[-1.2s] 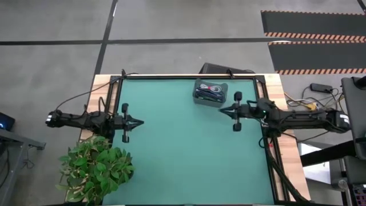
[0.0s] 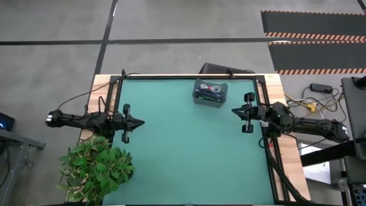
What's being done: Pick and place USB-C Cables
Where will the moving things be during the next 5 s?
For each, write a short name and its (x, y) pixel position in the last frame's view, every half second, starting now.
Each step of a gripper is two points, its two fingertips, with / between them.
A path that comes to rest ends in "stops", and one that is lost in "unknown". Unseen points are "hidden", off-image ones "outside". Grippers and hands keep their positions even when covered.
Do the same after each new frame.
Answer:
robot's right gripper: (231, 110)/(231, 110) (234, 110)/(234, 110) (239, 109)/(239, 109) (235, 110)/(235, 110) stops

